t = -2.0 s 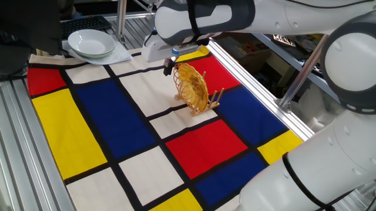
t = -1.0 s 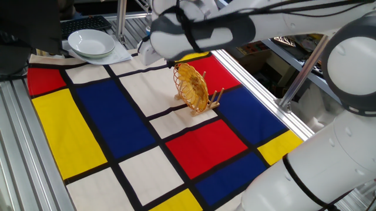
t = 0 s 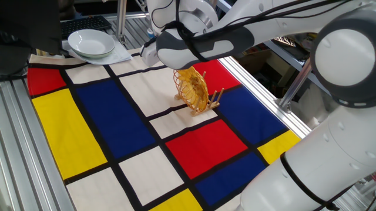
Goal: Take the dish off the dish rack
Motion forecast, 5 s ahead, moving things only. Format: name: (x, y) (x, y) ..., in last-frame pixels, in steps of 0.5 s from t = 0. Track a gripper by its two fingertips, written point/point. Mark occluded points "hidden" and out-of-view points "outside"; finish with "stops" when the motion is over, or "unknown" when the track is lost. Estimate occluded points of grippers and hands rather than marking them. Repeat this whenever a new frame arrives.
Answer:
gripper: (174, 61)/(174, 61) (175, 60)/(175, 60) (175, 60)/(175, 60) (175, 61)/(175, 61) (176, 61)/(176, 61) (177, 61)/(177, 61) (179, 60)/(179, 60) (181, 61)/(181, 61) (181, 61)/(181, 61) (181, 61)/(181, 61) (193, 56)/(175, 68)

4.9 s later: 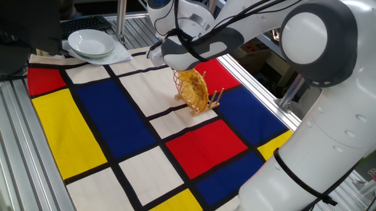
yellow wicker basket dish: (191, 87) (191, 87) (191, 87) (191, 87) (191, 88) (191, 88) (191, 88) (191, 87) (194, 80) (197, 73) (195, 68)
gripper: (192, 55)/(174, 67) (199, 61)/(182, 74) (200, 63)/(184, 77) (200, 64)/(184, 78) (200, 64)/(184, 78) (200, 64)/(184, 78) (200, 64)/(184, 78) (193, 70)/(192, 70) (198, 60)/(197, 61) (201, 53)/(201, 54) (201, 48)/(200, 49)

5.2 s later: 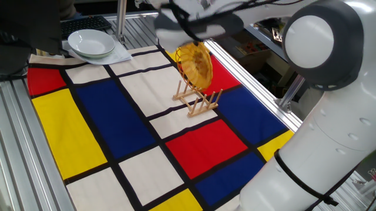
yellow wicker basket dish: (194, 65) (188, 60) (175, 63) (163, 65) (154, 70) (147, 77) (140, 85) (131, 94) (125, 100) stops
gripper: (199, 42)/(198, 43) (196, 37)/(196, 38) (188, 40)/(187, 40) (179, 46)/(178, 46) (170, 54)/(169, 54) (165, 64)/(164, 64) (160, 72)/(159, 72) (152, 82)/(151, 82) (146, 90)/(146, 90) stops

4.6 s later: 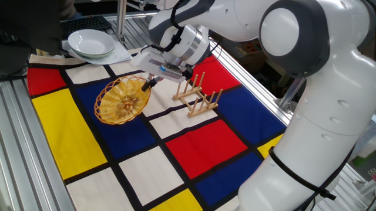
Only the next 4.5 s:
yellow wicker basket dish: (122, 100) (124, 101) (125, 103) (125, 105) (126, 106) (126, 108) (125, 110) stops
gripper: (145, 91)/(145, 91) (146, 92)/(145, 92) (148, 94)/(147, 93) (149, 94)/(148, 94) (149, 95)/(148, 95) (148, 97)/(147, 97) (146, 100)/(146, 99) (145, 104)/(145, 104) stops

